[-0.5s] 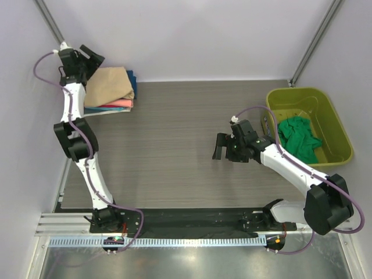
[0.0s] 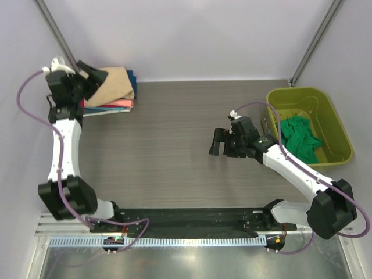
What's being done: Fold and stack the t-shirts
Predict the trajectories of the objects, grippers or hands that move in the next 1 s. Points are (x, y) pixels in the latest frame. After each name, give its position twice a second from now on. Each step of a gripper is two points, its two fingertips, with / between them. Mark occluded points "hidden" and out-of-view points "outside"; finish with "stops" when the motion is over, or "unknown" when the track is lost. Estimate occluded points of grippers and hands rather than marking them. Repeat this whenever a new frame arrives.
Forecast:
robot's left gripper: (97, 85)/(107, 72) (115, 150)/(128, 142) (122, 153)/(137, 145)
robot's right gripper: (210, 152)/(228, 154) (205, 160)/(223, 161) (195, 169)/(213, 169)

